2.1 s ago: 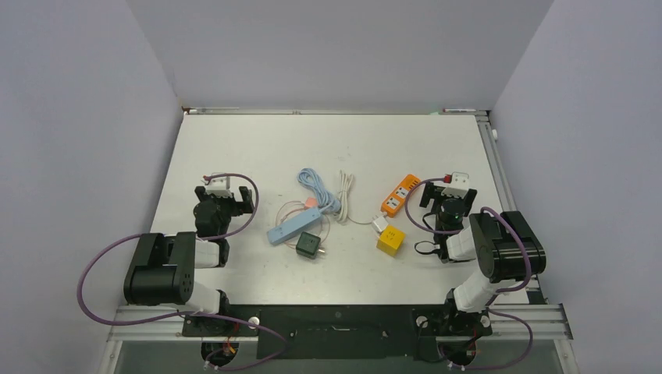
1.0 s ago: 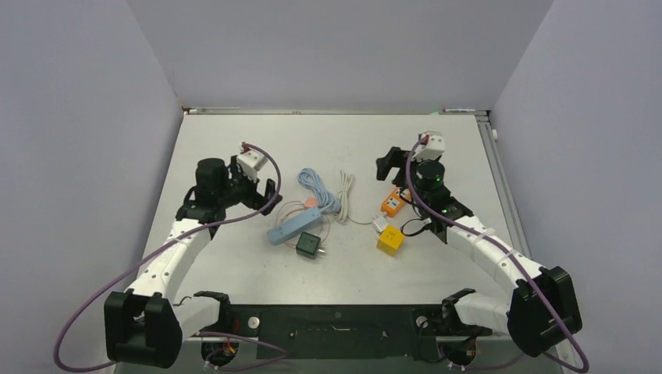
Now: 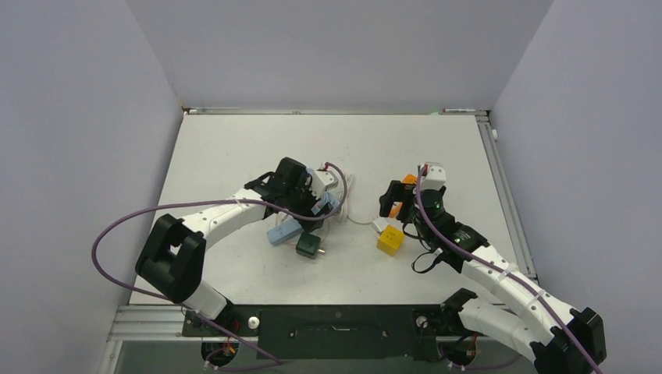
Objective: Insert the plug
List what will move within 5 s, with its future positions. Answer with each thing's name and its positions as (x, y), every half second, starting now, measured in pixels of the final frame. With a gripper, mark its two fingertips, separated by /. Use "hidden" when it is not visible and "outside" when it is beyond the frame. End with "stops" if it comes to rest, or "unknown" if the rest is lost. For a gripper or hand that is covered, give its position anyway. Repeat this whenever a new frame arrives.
light blue power strip: (295, 225) (294, 224) (286, 221) (274, 218) (277, 250) (277, 260) (276, 267) (274, 266) (280, 260) (294, 250) (291, 248)
robot's left gripper: (306, 203)/(322, 225) (316, 208)/(322, 218) (301, 169)/(308, 179) (292, 179)/(297, 184) (307, 217)/(305, 222) (312, 240)/(305, 246) (314, 244)/(306, 250) (315, 245)/(308, 250) (317, 245)/(307, 252) (279, 171)/(272, 194) (235, 85)/(260, 103)
robot's right gripper: (381, 198)/(412, 201) (383, 201)/(411, 203) (367, 204)/(394, 204) (327, 223)/(355, 208) (322, 227)/(336, 186) (319, 257)/(316, 214) (309, 254)/(305, 233) (303, 260)/(298, 241) (300, 255)/(297, 242) (318, 240)/(319, 230) (308, 243)/(310, 235)

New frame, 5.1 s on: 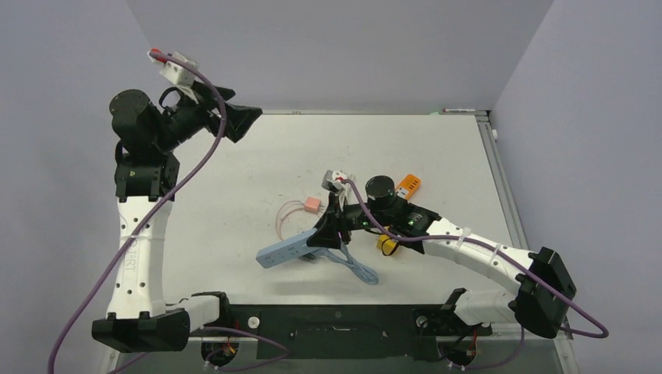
light blue power strip: (290, 248) (295, 262) stops
robot's left gripper: (236, 92)/(262, 109) (260, 219)/(270, 246) (265, 227)/(272, 256) (269, 255)/(272, 285) (272, 249)/(276, 280) (271, 254)/(275, 284) (271, 260)/(271, 289) (268, 250)/(270, 281) (251, 216)/(267, 243) (248, 216)/(266, 235) (248, 211)/(267, 230)
robot's right gripper: (308, 241)/(309, 233) (312, 256)/(315, 251) (312, 258)/(316, 256) (314, 258)/(331, 252) (330, 242)/(348, 233) (356, 291)/(364, 287) (361, 271)/(369, 268) (354, 251)/(372, 243) (311, 247)/(337, 231) (292, 257)/(319, 240) (290, 249)/(318, 233)

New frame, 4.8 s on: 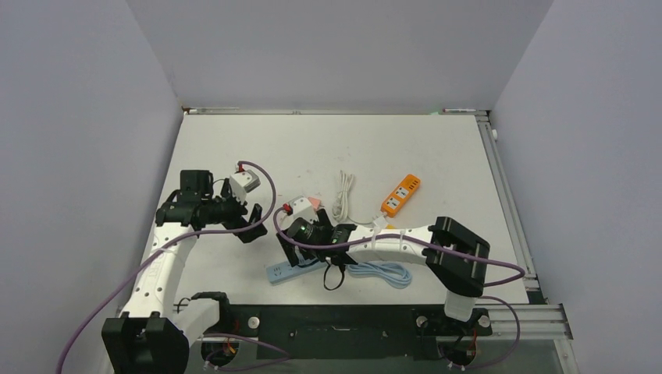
dark green cube plug adapter: hidden hidden (310, 216) (297, 224) (283, 232) (278, 219) (271, 215) (270, 216) (280, 237) (287, 246) (287, 246)
robot's left gripper: (248, 212)/(267, 230) (248, 211)/(267, 230) (249, 201)/(266, 229) (259, 210)/(266, 248) (267, 222)/(266, 256) (254, 205)/(272, 242) (259, 194)/(276, 230) (271, 202)/(278, 223) (285, 229)/(285, 251) (292, 237)/(290, 259) (292, 237)/(290, 259)
robot's right gripper: (292, 252)/(319, 236) (294, 246)/(314, 234) (305, 221)/(323, 210) (287, 231)/(296, 217) (286, 236)/(289, 223) (281, 219)/(289, 210) (274, 211)/(281, 205) (276, 217)/(287, 206) (308, 240)/(311, 203) (299, 263)/(296, 223) (288, 260)/(288, 235)

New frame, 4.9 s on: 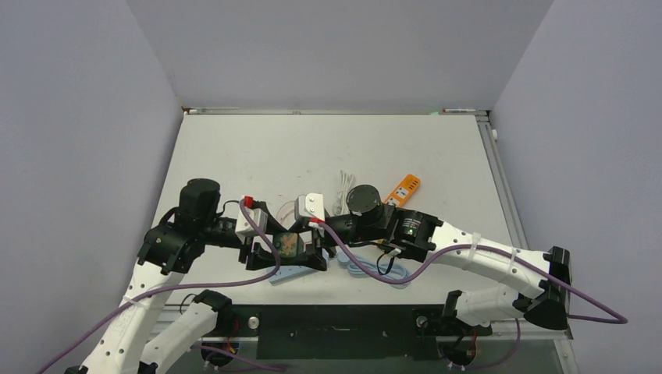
dark green cube plug adapter: (287, 246) (291, 249) (319, 232) (327, 250) (338, 262) (345, 264) (336, 259) (323, 260) (316, 260) (310, 261) (307, 261)
robot's left gripper: (292, 237)/(290, 259) (291, 228)/(289, 268) (277, 229)/(285, 260) (272, 237)/(278, 261) (264, 261)/(263, 276) (267, 262)/(267, 272) (272, 258)/(272, 268) (266, 227)/(271, 246) (266, 226)/(273, 246) stops
robot's right gripper: (288, 261)/(288, 234) (291, 261)/(292, 236) (315, 237)/(331, 222) (318, 249)/(338, 241) (333, 266)/(352, 259) (350, 249)/(369, 246) (342, 235)/(361, 230) (316, 264)/(333, 252) (307, 265)/(325, 252) (301, 265)/(318, 253) (298, 264)/(315, 252)

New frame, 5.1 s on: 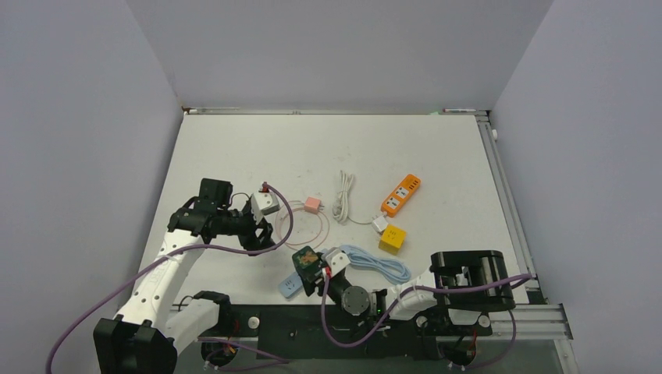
robot's left gripper: (270, 227)/(277, 245) (270, 227)/(277, 246) (271, 229)/(278, 247) (279, 234)/(284, 253) (280, 234)/(285, 253) (281, 234)/(286, 253) (282, 234)/(288, 253) (286, 235)/(292, 253) (294, 238)/(299, 256) (302, 242)/(306, 260) (307, 248)/(309, 261)

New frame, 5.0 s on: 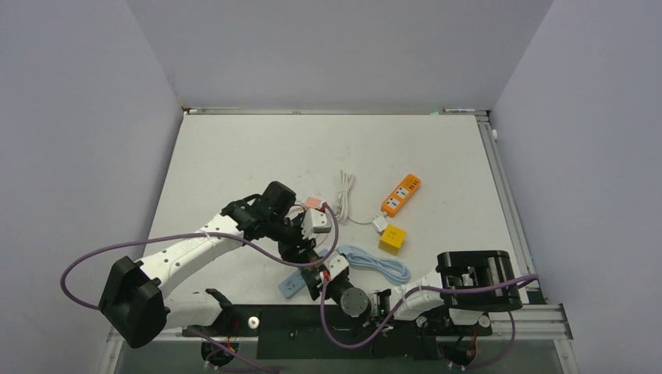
light blue power strip: (306, 274) (306, 274) (306, 274) (306, 274) (306, 274) (306, 274) (306, 274) (306, 273) (299, 272) (286, 271) (279, 269)
dark green cube plug adapter: (311, 267) (312, 267) (312, 267) (309, 266) (309, 266) (309, 266) (309, 266) (309, 265) (302, 264) (288, 264) (281, 262)
robot's left gripper: (307, 248)/(309, 261) (312, 247)/(313, 258) (312, 249)/(313, 259) (310, 248)/(311, 257) (308, 236)/(310, 257) (292, 238)/(296, 269) (293, 231)/(301, 261) (307, 248)/(312, 277) (301, 251)/(303, 273) (287, 252)/(284, 275) (281, 240)/(277, 273)
robot's right gripper: (302, 271)/(319, 258) (304, 273)/(320, 259) (303, 273)/(320, 260) (302, 273)/(318, 260) (302, 273)/(319, 260) (302, 280)/(326, 258) (339, 243)/(367, 229) (364, 212)/(396, 207) (375, 205)/(407, 202) (376, 211)/(408, 210) (393, 187)/(423, 190)

